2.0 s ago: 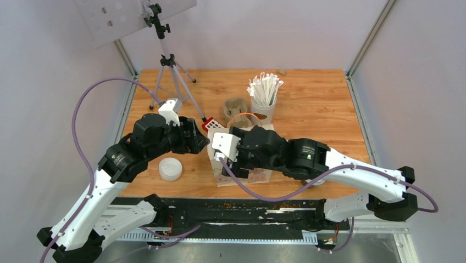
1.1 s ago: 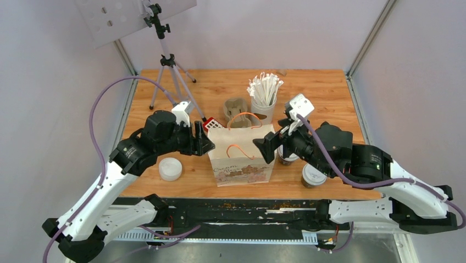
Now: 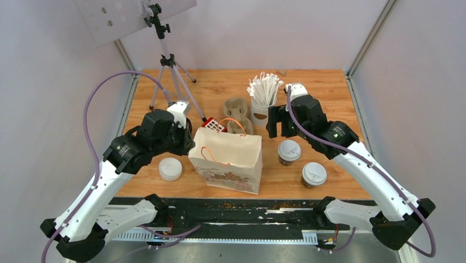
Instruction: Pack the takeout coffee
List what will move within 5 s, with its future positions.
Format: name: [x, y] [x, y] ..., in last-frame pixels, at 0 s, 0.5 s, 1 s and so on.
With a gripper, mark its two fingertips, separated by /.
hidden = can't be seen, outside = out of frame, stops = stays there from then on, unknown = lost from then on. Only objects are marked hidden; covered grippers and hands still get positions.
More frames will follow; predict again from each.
paper bag with orange handles: [226, 160] [220, 159] [218, 159] [218, 159] [215, 160] stops
brown pulp cup carrier: [238, 116] [238, 116] [238, 116] [238, 116] [238, 116] [238, 116] [238, 116] [238, 116] [237, 114] [236, 101] [244, 76]
robot's left gripper: [194, 144]/[194, 144] [183, 142]/[187, 143] [171, 135]/[191, 138] [180, 135]/[197, 138] [187, 142]/[187, 142] [184, 145]/[185, 145] [183, 144]/[183, 145] [182, 144]/[184, 144] [183, 143]/[185, 143] [179, 139]/[190, 141] [172, 131]/[188, 134]
robot's right gripper: [267, 127]/[289, 122] [264, 123]/[280, 120] [252, 123]/[262, 120] [239, 118]/[248, 115] [234, 117]/[242, 114] [234, 118]/[243, 114] [236, 119]/[242, 117] [235, 119]/[241, 117] [233, 113]/[239, 110] [229, 99]/[235, 96] [241, 77]/[248, 74]

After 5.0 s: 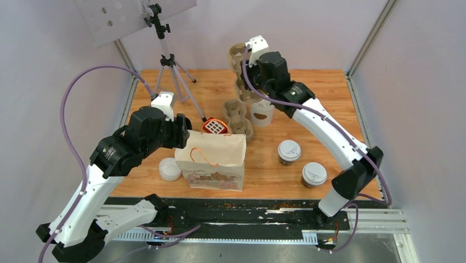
paper bag with orange handles: [212, 161] [212, 161] [212, 161] [212, 161] [212, 160] [213, 156] [212, 159] [209, 159] [210, 158] [226, 158] [235, 162]
brown pulp cup carrier: [245, 73] [266, 85] [244, 116] [227, 123] [215, 129] [210, 132] [210, 133] [204, 130] [201, 126] [215, 124] [226, 132]
robot's left gripper: [172, 131]/[188, 134] [168, 134]/[183, 137] [173, 145]/[186, 147] [177, 147]/[186, 148] [177, 147]/[185, 147] [171, 143]/[183, 143] [166, 142]/[178, 142] [171, 150]/[179, 149] [181, 150]/[181, 150] [202, 150]/[202, 150] [205, 149]/[205, 149]
robot's right gripper: [243, 75]/[250, 72] [264, 88]/[271, 84] [244, 120]/[248, 114] [226, 128]/[229, 122] [214, 133]/[216, 125] [213, 140]/[216, 132] [213, 140]/[216, 132] [207, 135]/[209, 127] [202, 131]/[205, 123] [216, 129]/[220, 121] [228, 137]/[231, 129]

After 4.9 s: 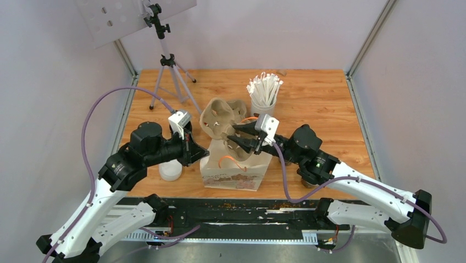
brown pulp cup carrier: [226, 129] [227, 140] [229, 147] [231, 148] [233, 149] [235, 152] [236, 155] [237, 157] [237, 160] [234, 165] [234, 168]
robot's left gripper: [209, 152]/[209, 152] [198, 145]/[203, 147] [195, 144]/[201, 146] [190, 141]/[197, 143] [198, 138]/[206, 139] [206, 140]/[206, 140] [208, 144]/[208, 144] [203, 137]/[212, 139] [211, 140]/[211, 140] [205, 144]/[205, 144] [203, 147]/[204, 147]
robot's right gripper: [228, 135]/[231, 127] [230, 146]/[233, 137] [233, 153]/[234, 145] [234, 154]/[236, 146] [235, 154]/[238, 147] [237, 156]/[240, 149] [240, 160]/[242, 153] [240, 161]/[243, 154] [242, 165]/[244, 158] [238, 168]/[241, 161] [236, 168]/[240, 158]

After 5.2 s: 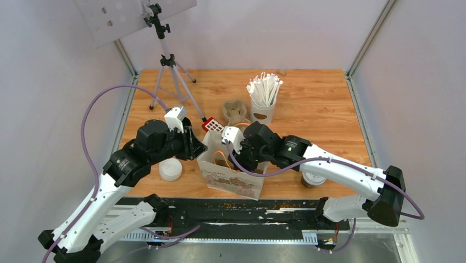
dark coffee cup with white lid: hidden [289, 153] [289, 153] [289, 153] [289, 153] [289, 153] [286, 155] [277, 150] [269, 141] [264, 139] [263, 138]
robot's left gripper: [200, 146]/[206, 147] [194, 140]/[206, 143] [181, 137]/[201, 144] [176, 137]/[197, 144] [181, 134]/[201, 142] [179, 140]/[199, 148] [179, 142]/[198, 151] stops
robot's right gripper: [235, 168]/[239, 158] [233, 148]/[243, 131] [253, 130]/[275, 110] [262, 123]/[289, 110] [286, 118]/[314, 114] [280, 148]/[303, 143] [277, 149]/[298, 146] [278, 149]/[297, 145] [277, 133]/[289, 129] [267, 130]/[275, 124] [266, 133]/[273, 126]

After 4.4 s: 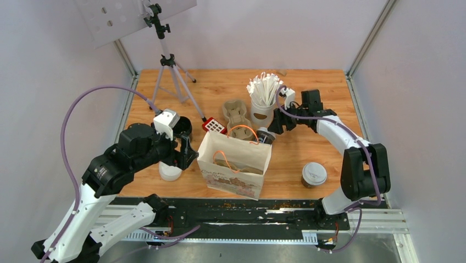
dark coffee cup with white lid: [264, 139] [263, 138] [262, 138] [262, 139] [263, 138] [273, 131] [298, 126] [311, 130] [312, 136] [313, 141] [314, 141]
robot's right gripper: [268, 129]/[277, 123] [265, 131]/[272, 124] [267, 134]/[272, 130] [266, 137]/[271, 132] [265, 137]/[268, 134] [275, 130]/[277, 128] [308, 121]/[312, 118] [311, 134]/[316, 130] [306, 138]/[312, 133] [300, 137]/[312, 130] [303, 129]/[322, 126]

